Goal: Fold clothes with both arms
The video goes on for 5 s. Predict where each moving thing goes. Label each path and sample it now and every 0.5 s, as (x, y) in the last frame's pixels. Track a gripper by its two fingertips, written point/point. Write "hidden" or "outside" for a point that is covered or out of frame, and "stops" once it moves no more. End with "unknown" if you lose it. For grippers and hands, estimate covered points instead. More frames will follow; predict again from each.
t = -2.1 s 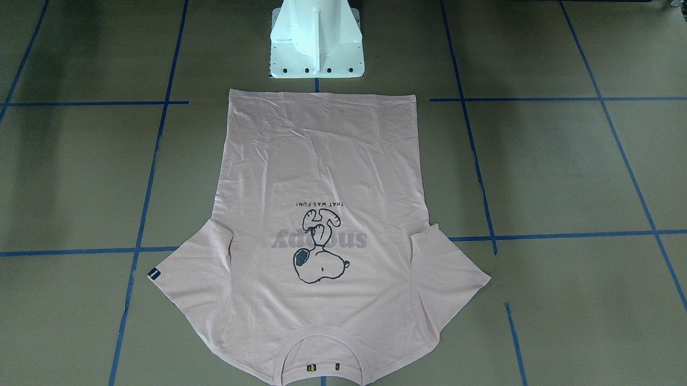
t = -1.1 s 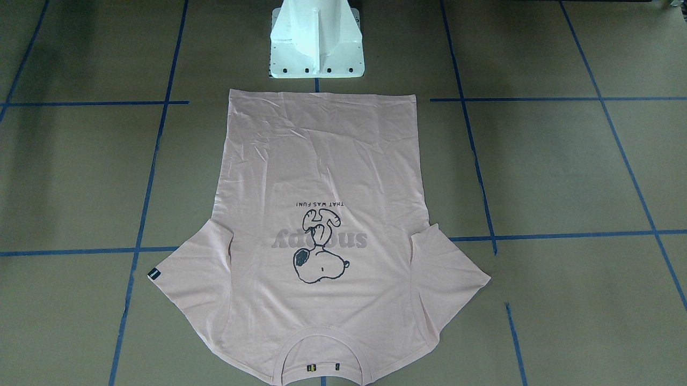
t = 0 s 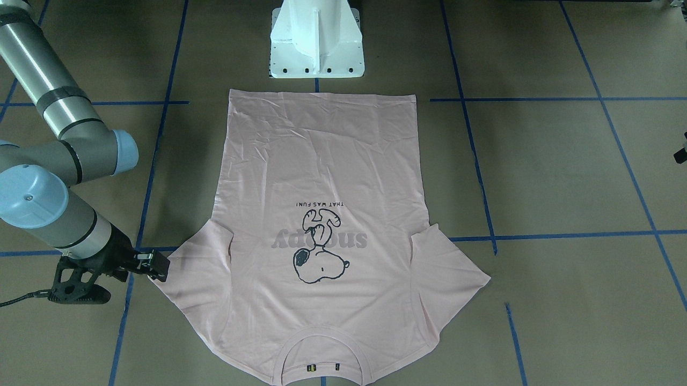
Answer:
robot's left gripper: outside/(678, 162) outside/(670, 161) outside/(669, 159) outside/(669, 159) outside/(669, 158) outside/(665, 155) outside/(663, 150) outside/(660, 140) outside/(659, 137) (671, 165)/(633, 149) (586, 216)/(549, 207)
robot's right gripper: (165, 278)/(127, 279) (171, 291)/(142, 289) (169, 288)/(142, 285) (169, 285)/(142, 282) (168, 281)/(143, 279) (158, 279)/(156, 278) (175, 276)/(174, 276) (227, 277)/(225, 277) (252, 278)/(249, 278) (273, 275)/(241, 276) (270, 242)/(230, 246)

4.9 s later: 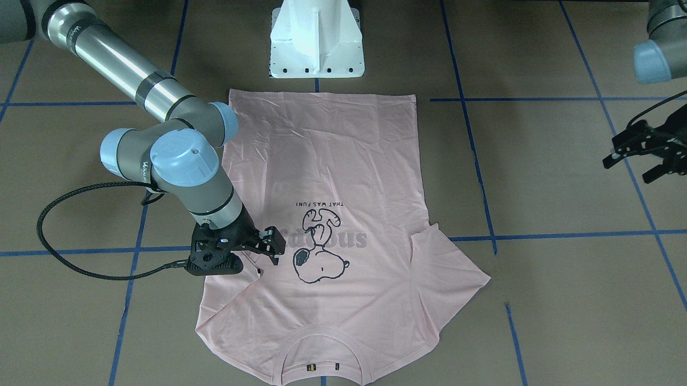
robot's left gripper: (597, 209)/(559, 200) (524, 258)/(488, 254) (494, 277)/(465, 273) (488, 284)/(481, 283) (479, 288)/(478, 288) (435, 281)/(434, 281) (411, 287)/(410, 287) (408, 295)/(407, 295) (411, 292)/(395, 291) (409, 240)/(380, 235) (417, 207)/(389, 202)
robot's right gripper: (271, 245)/(231, 249) (254, 221)/(215, 226) (240, 215)/(201, 220) (239, 215)/(200, 220) (238, 217)/(199, 221) (239, 216)/(200, 221) (240, 215)/(201, 220) (241, 214)/(203, 219) (244, 213)/(206, 218) (280, 175)/(246, 176) (274, 112)/(244, 106)

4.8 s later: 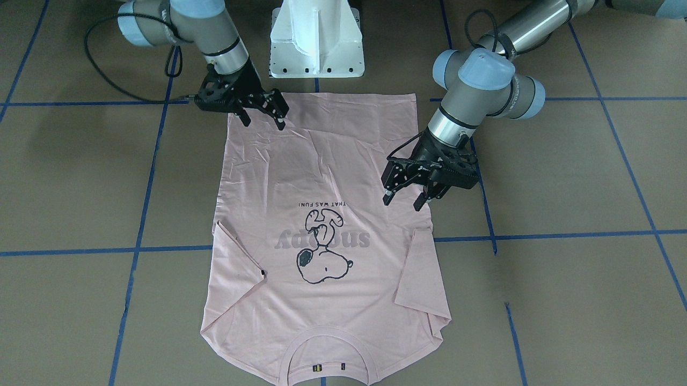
robot's left gripper: (414, 211)/(386, 206) (418, 207)/(390, 201) (417, 206)/(388, 200) (417, 206)/(389, 200) (417, 205)/(388, 199) (412, 178)/(384, 173) (432, 116)/(409, 117) (428, 95)/(408, 99) (419, 89)/(399, 92) (419, 92)/(400, 96) (420, 97)/(403, 100)
robot's right gripper: (282, 130)/(250, 127) (256, 103)/(230, 95) (252, 100)/(228, 92) (248, 102)/(229, 95) (243, 101)/(235, 98) (245, 94)/(244, 94) stops

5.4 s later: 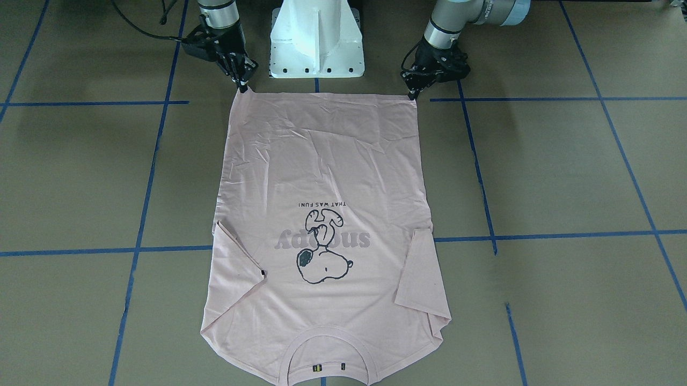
pink Snoopy T-shirt: (324, 240) (324, 240) (321, 227) (317, 211) (318, 227) (320, 248) (320, 252) (319, 253) (319, 255) stops
robot's left gripper: (412, 100)/(411, 100) (407, 97)/(406, 97) (394, 71)/(393, 71) (386, 54)/(386, 55) (407, 99)/(406, 99) (435, 173)/(434, 174) (452, 212)/(451, 212) (445, 206)/(445, 206) (444, 165)/(444, 165) (446, 155)/(445, 155) (449, 177)/(448, 177)
robot's right gripper: (244, 93)/(243, 93) (245, 92)/(244, 92) (231, 74)/(231, 74) (221, 63)/(220, 63) (212, 100)/(212, 100) (204, 163)/(203, 163) (193, 228)/(193, 227) (198, 214)/(197, 213) (188, 179)/(187, 179) (172, 175)/(172, 174) (178, 204)/(177, 203)

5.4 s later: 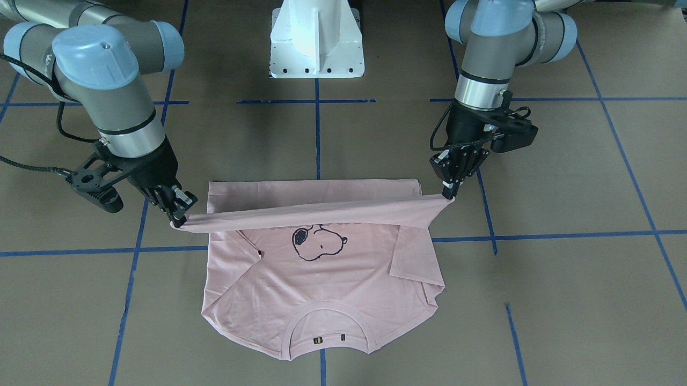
robot's left gripper: (449, 199)/(448, 199) (439, 231)/(438, 231) (440, 255)/(439, 255) (449, 283)/(448, 283) (456, 288)/(455, 288) (449, 287)/(448, 287) (451, 286)/(446, 287) (441, 277)/(433, 278) (437, 268)/(429, 269) (430, 265)/(423, 265) (429, 261)/(421, 261)
robot's right gripper: (181, 224)/(180, 224) (196, 260)/(195, 260) (197, 289)/(196, 289) (198, 298)/(197, 297) (206, 301)/(205, 300) (213, 307)/(212, 306) (215, 315)/(207, 310) (221, 294)/(196, 281) (222, 222)/(194, 208) (223, 205)/(200, 191) (223, 203)/(209, 195)

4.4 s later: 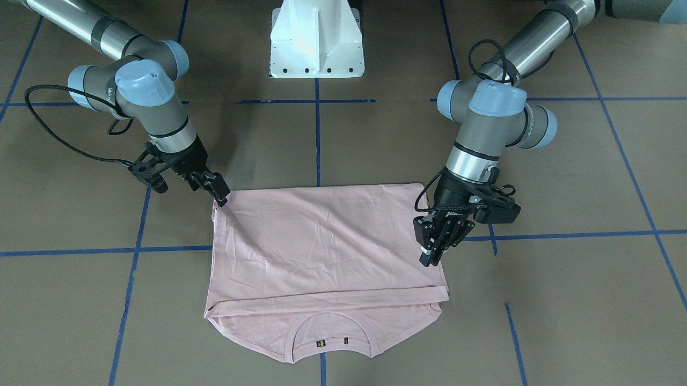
pink Snoopy T-shirt: (324, 268) (324, 268) (323, 266) (322, 264) (320, 260) (299, 225) (279, 189) (268, 172) stops
robot's left gripper: (432, 265)/(424, 266) (429, 262)/(421, 262) (428, 259)/(421, 259) (431, 257)/(424, 257) (431, 256)/(424, 257) (427, 253)/(419, 254) (402, 228)/(394, 228) (376, 156)/(367, 156) (375, 136)/(362, 139) (383, 153)/(371, 156) (385, 161)/(373, 165)
robot's right gripper: (223, 205)/(199, 191) (222, 203)/(207, 195) (227, 200)/(213, 192) (223, 195)/(221, 194) (218, 174)/(217, 174) (208, 87)/(208, 86) (228, 39)/(221, 35) (223, 81)/(203, 68) (160, 141)/(143, 128) (134, 157)/(119, 143) (130, 157)/(116, 143)

